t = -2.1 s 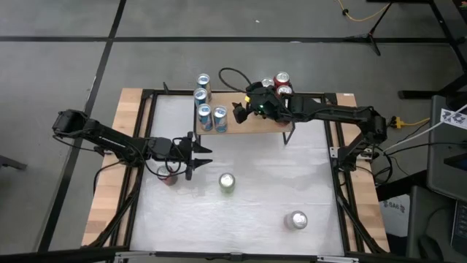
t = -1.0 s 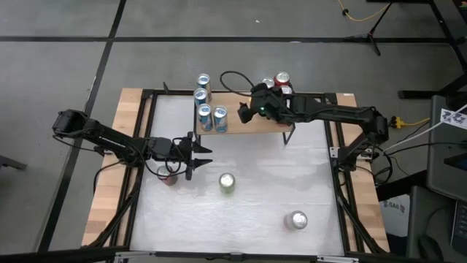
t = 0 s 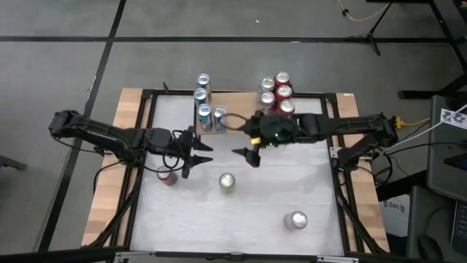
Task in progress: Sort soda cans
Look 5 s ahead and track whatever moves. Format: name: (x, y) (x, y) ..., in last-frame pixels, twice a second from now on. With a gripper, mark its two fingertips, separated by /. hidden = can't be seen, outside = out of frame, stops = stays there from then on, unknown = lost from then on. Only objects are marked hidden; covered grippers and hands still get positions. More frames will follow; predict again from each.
robot's left gripper: (213, 151)/(213, 159) (214, 141)/(214, 151) (213, 132)/(214, 150) (192, 144)/(189, 160) (159, 158)/(168, 168) (160, 163)/(173, 173) (161, 165)/(175, 175) (161, 168)/(174, 179) (166, 170)/(175, 180) (180, 165)/(178, 178) (197, 171)/(187, 182)
robot's right gripper: (232, 150)/(237, 130) (245, 169)/(247, 148) (250, 175)/(252, 154) stops

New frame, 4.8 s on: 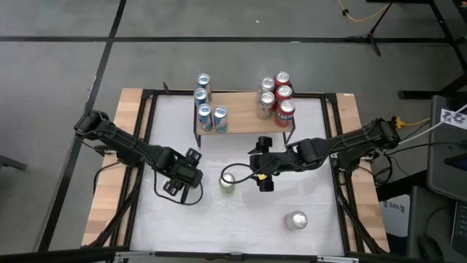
robot's left gripper: (194, 169)/(187, 181) (197, 171)/(186, 182) (198, 170)/(186, 183) (199, 168)/(190, 185) (196, 165)/(200, 182) (189, 166)/(204, 174) (181, 175)/(198, 178) (181, 177)/(198, 181) (185, 175)/(196, 181) (192, 173)/(190, 187) (193, 172)/(190, 187)

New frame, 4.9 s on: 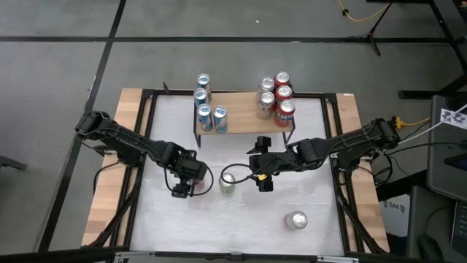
robot's left gripper: (193, 172)/(190, 187) (196, 173)/(193, 188) (198, 171)/(194, 189) (193, 171)/(190, 190) (185, 161)/(183, 182) (176, 161)/(175, 182) stops
robot's right gripper: (247, 176)/(247, 154) (247, 176)/(247, 154) (247, 176)/(247, 154) (231, 175)/(232, 151) (219, 185)/(216, 161) (198, 192)/(195, 169) (197, 188)/(195, 167) (197, 188)/(195, 168) (198, 190)/(196, 171) stops

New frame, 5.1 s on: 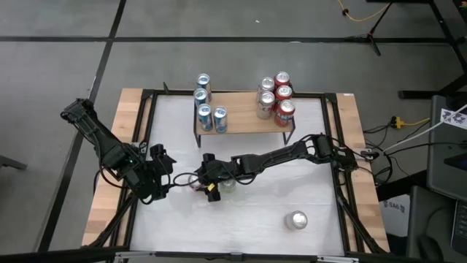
dark red soda can: (198, 182) (204, 173) (232, 144) (248, 112) (250, 100) (256, 116) (262, 127) (261, 125) (260, 123) stops
robot's left gripper: (177, 163)/(178, 184) (177, 163)/(179, 184) (179, 160)/(181, 181) (180, 156)/(184, 177) (180, 155)/(185, 176) stops
robot's right gripper: (196, 187)/(195, 173) (201, 181)/(200, 165) (235, 152)/(236, 134) (245, 118)/(250, 102) (246, 100)/(251, 85) (252, 121)/(255, 106) (260, 130)/(265, 115) (260, 129)/(265, 115) (258, 126)/(265, 112) (254, 126)/(260, 113) (253, 124)/(260, 111)

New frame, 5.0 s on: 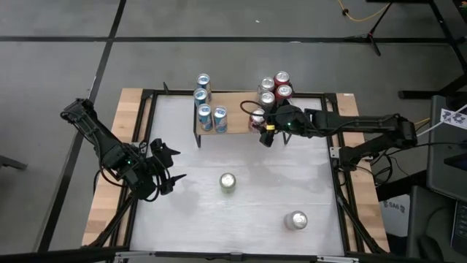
robot's right gripper: (253, 124)/(260, 111) (254, 124)/(260, 111) (254, 123)/(261, 110) (253, 124)/(262, 109) (253, 125)/(262, 108) (251, 124)/(260, 107) (244, 119)/(253, 101) (236, 143)/(238, 125) (232, 137)/(239, 124) (235, 134)/(242, 124) (243, 130)/(250, 121)

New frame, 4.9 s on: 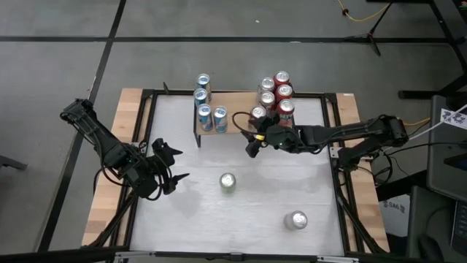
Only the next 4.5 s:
robot's right gripper: (241, 131)/(248, 122) (244, 131)/(252, 122) (237, 120)/(243, 109) (233, 109)/(241, 100) (241, 115)/(249, 107) (246, 118)/(254, 110) (249, 118)/(258, 111) (253, 117)/(262, 109) (244, 123)/(251, 114) (232, 137)/(235, 127)

